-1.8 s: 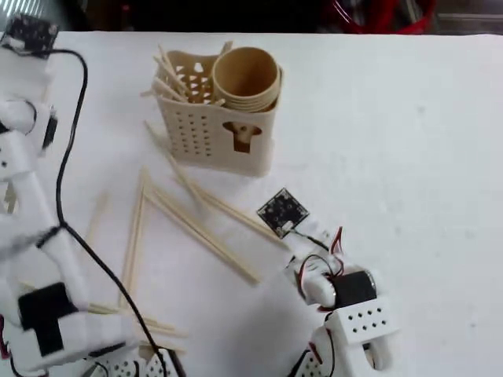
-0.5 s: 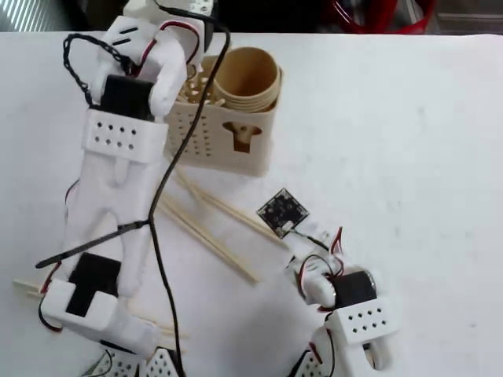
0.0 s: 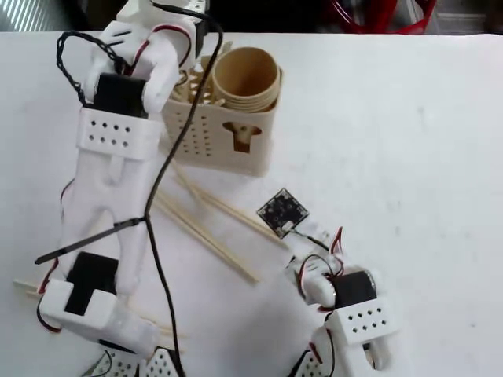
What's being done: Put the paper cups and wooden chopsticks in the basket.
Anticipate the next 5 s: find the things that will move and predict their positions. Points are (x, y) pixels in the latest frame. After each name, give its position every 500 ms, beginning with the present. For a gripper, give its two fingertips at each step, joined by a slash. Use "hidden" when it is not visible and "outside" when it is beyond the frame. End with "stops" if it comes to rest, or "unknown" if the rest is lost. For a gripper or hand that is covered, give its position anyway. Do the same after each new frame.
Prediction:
wooden chopstick: (231, 211) (231, 211) (231, 211) (231, 211) (239, 213) (247, 217) (250, 220) (251, 223) (255, 225) (263, 226) (224, 141)
wooden chopstick: (233, 215) (233, 215) (233, 215) (233, 215) (237, 217) (239, 220) (241, 223) (244, 228) (247, 232) (250, 236) (250, 236)
left gripper: (192, 25)/(171, 20) (171, 38)/(149, 35) outside outside outside outside outside outside outside outside outside
right gripper: (313, 281)/(303, 289) (313, 281)/(303, 289) (272, 247)/(259, 260) (231, 214)/(215, 231) (235, 210)/(222, 226) (240, 212)/(231, 223) (245, 215)/(238, 224) (251, 220)/(244, 227) (255, 221)/(248, 228) (256, 218)/(251, 224) (220, 131)/(212, 135)

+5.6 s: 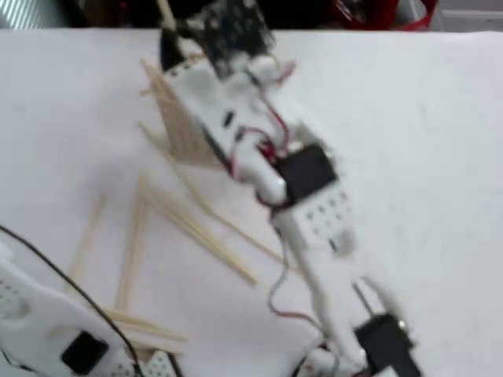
wooden chopstick: (178, 39) (179, 33) (158, 44) (177, 69) stops
wooden chopstick: (132, 239) (132, 239) (132, 239) (132, 239) (132, 239) (132, 239) (129, 237) (123, 233) (109, 215) (96, 134) (95, 51)
wooden chopstick: (137, 242) (137, 242) (137, 242) (137, 242) (137, 242) (137, 242) (133, 240) (127, 236) (113, 218) (100, 136) (101, 53)
left gripper: outside outside outside outside (102, 234)/(73, 240) (139, 236)/(110, 237) (146, 236)/(122, 235) (133, 235)/(120, 233) (114, 218)/(107, 216) (101, 144)/(92, 143) (120, 61)/(109, 60)
right gripper: (176, 25)/(167, 28) (172, 7)/(163, 11) (185, 42)/(168, 50) (234, 135)/(214, 150) (267, 213)/(252, 227) (292, 247)/(277, 260) (302, 262)/(288, 274) stops

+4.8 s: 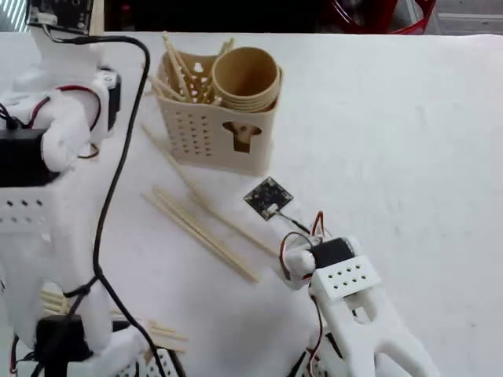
wooden chopstick: (250, 236) (250, 236) (250, 236) (250, 236) (250, 236) (250, 235) (251, 231) (253, 228) (252, 203) (234, 148) (182, 63)
wooden chopstick: (95, 51) hidden hidden hidden hidden (215, 47) stops
wooden chopstick: (101, 53) hidden hidden hidden hidden (163, 90) stops
wooden chopstick: (82, 256) hidden hidden hidden hidden (85, 256) (94, 257) (103, 257) stops
left gripper: (101, 71)/(92, 71) (149, 47)/(134, 45) (175, 41)/(156, 38) (117, 106)/(98, 109) (59, 171)/(41, 181) (34, 214)/(15, 227) (59, 223)/(36, 235) (84, 233)/(58, 243) (94, 236)/(66, 247) stops
right gripper: (303, 264)/(289, 276) (303, 264)/(289, 276) (300, 261)/(286, 274) (284, 249)/(270, 263) (269, 237)/(254, 251) (259, 229)/(245, 242) (259, 227)/(248, 238) (258, 226)/(250, 233) (253, 201)/(246, 206) (236, 147)/(227, 152) (175, 45)/(165, 54)

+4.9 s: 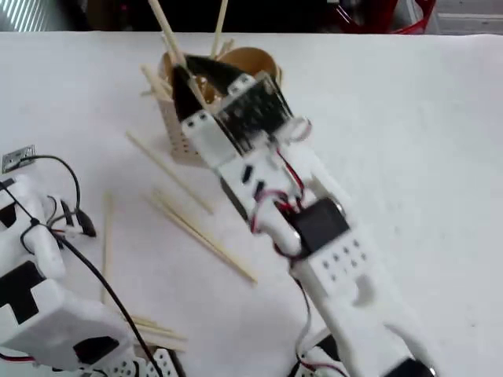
wooden chopstick: (182, 63) hidden hidden (160, 47) stops
wooden chopstick: (170, 173) (170, 173) (170, 173) (170, 173) (170, 173) (170, 173) (179, 181) (196, 195) (209, 204) (210, 205) (205, 181)
right gripper: (186, 56)/(176, 64) (132, 3)/(123, 10) (163, 26)/(148, 34) (191, 73)/(172, 83) (203, 174)/(187, 188) (203, 193)/(193, 202) (211, 200)/(206, 206) (233, 216)/(228, 221) (242, 223)/(237, 228) (227, 213)/(221, 218) (211, 179)/(204, 185)

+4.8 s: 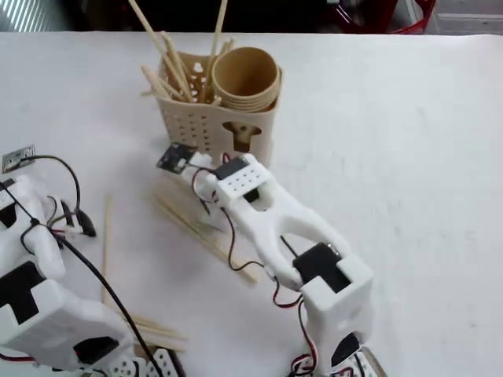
beige plastic basket: (219, 114) (219, 114) (219, 114) (219, 114) (219, 114) (218, 119) (222, 137) (238, 132) (251, 101) (250, 98) (249, 95)
stack of brown paper cups: (246, 82) (246, 82) (246, 82) (246, 82) (246, 82) (244, 96) (252, 135) (274, 132) (280, 85) (278, 75) (277, 66)
wooden chopstick: (214, 72) hidden hidden hidden hidden hidden (212, 121) (229, 120) (243, 78) (241, 69) (240, 60)
wooden chopstick: (176, 69) hidden hidden hidden hidden (172, 83) (175, 128) (187, 165) hidden hidden hidden
wooden chopstick: (161, 50) (161, 50) (161, 50) (161, 50) (159, 58) (157, 72) (161, 112) (168, 151) hidden hidden (196, 72)
wooden chopstick: (211, 205) (198, 146) (184, 87) (171, 27) (176, 38) (185, 56) (189, 104) (195, 112) (210, 54) (208, 46) (205, 39)
wooden chopstick: (215, 47) hidden hidden hidden hidden (213, 69) (215, 118) (232, 118) (245, 77) (244, 68) (242, 60)
wooden chopstick: (163, 90) (163, 90) (163, 90) (163, 90) (163, 90) (163, 90) hidden hidden hidden hidden (195, 80)
right gripper: (219, 207)/(212, 212) (200, 138)/(192, 143) (181, 70)/(172, 75) (163, 2)/(152, 6) (177, 23)/(162, 29) (195, 91)/(177, 101) (213, 184)/(196, 198) (222, 170)/(205, 183) (227, 123)/(209, 135) (228, 112)/(210, 124) (229, 102)/(210, 113)

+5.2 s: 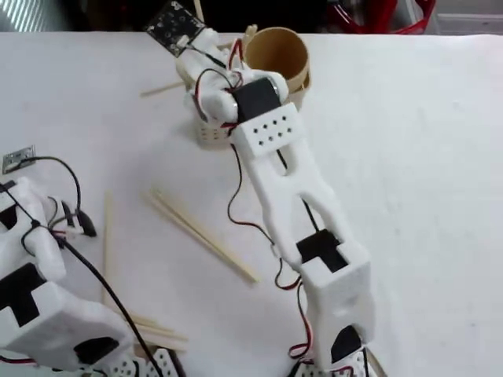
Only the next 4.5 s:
beige plastic basket: (248, 94) (247, 92) (246, 91) (246, 92) (247, 94) (247, 95) (229, 110) (213, 125) (203, 137) (193, 148)
stack of brown paper cups: (276, 62) hidden (273, 51) (273, 53) (274, 57) (274, 58) (258, 92) (242, 121) (229, 130) (216, 141)
wooden chopstick: (239, 57) (236, 52) (235, 52) (236, 54) (237, 57) (237, 58) (216, 88) (197, 115) (183, 135) (169, 153)
wooden chopstick: hidden (196, 53) (196, 53) (197, 57) (198, 62) (198, 66) (182, 104) (168, 137) (157, 149) (146, 159)
wooden chopstick: (196, 72) (194, 65) (194, 63) (195, 66) (196, 70) (197, 74) (183, 111) (170, 144) (161, 159) (152, 172)
wooden chopstick: (204, 36) (207, 39) (207, 39) (207, 41) (208, 43) (207, 44) (183, 70) (160, 95) (141, 117) (124, 135)
wooden chopstick: (241, 57) (239, 52) (238, 50) (239, 52) (240, 56) (239, 57) (219, 89) (200, 119) (185, 141) (171, 161)
wooden chopstick: (195, 80) (195, 71) (195, 68) (195, 71) (195, 76) (195, 80) (182, 119) (170, 153) (161, 169) (152, 184)
left gripper: (94, 236)/(66, 247) (94, 236)/(66, 247) (94, 236)/(66, 247) (94, 236)/(66, 247) (94, 236)/(66, 247) (94, 236)/(66, 247) (94, 236)/(66, 247) (94, 236)/(66, 246) (94, 235)/(67, 245) (105, 222)/(75, 230)
right gripper: (229, 97)/(211, 108) (254, 74)/(234, 85) (307, 68)/(284, 74) (324, 72)/(302, 77) (313, 72)/(297, 76) (303, 71)/(294, 73) (291, 93)/(282, 96) (279, 113)/(270, 116) (266, 121)/(258, 125) (255, 131)/(246, 135)

